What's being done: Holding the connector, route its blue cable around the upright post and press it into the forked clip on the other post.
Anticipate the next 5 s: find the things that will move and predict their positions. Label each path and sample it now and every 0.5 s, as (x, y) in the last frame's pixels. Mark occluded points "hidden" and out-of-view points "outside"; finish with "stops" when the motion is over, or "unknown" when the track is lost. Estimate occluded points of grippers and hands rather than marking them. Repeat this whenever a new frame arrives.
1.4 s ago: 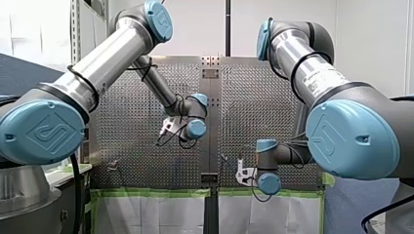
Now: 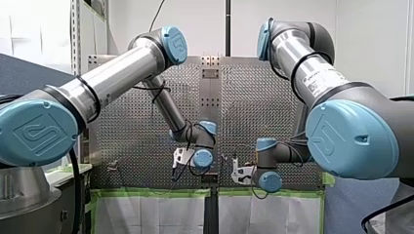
robot's left gripper: (200, 160) (202, 160) (200, 162) (201, 161) (203, 161) (204, 162) (205, 162) (208, 167) (209, 163) stops
robot's right gripper: (249, 169) (251, 168) (251, 167) (251, 167) (251, 167) (251, 167) (251, 167) (252, 166) (255, 164) (255, 162) (257, 160)

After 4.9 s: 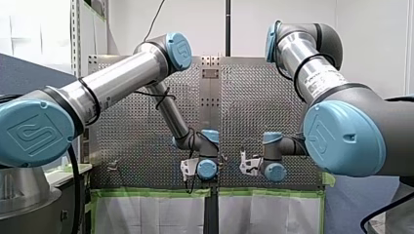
blue cable with connector: (228, 176) (229, 176) (229, 175) (229, 174) (229, 173) (229, 172) (230, 171) (232, 169) stops
robot's left gripper: (208, 161) (210, 160) (210, 159) (209, 158) (210, 156) (210, 156) (209, 158) (216, 155) (219, 158) (222, 159) (223, 160)
robot's right gripper: (257, 161) (259, 160) (263, 160) stops

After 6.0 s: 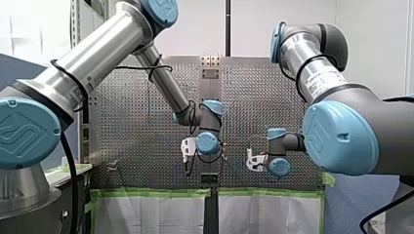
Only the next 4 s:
blue cable with connector: (233, 168) (230, 165) (225, 162) (221, 158) (217, 154) (214, 152) (213, 153) stops
robot's left gripper: (214, 146) (206, 138) (199, 128) (192, 120) (185, 111) (182, 96) (181, 106) (180, 110) (180, 110)
robot's right gripper: (264, 158) (264, 158) (264, 158) (264, 158) (264, 158) (263, 158) (263, 158) (267, 157) (268, 139)

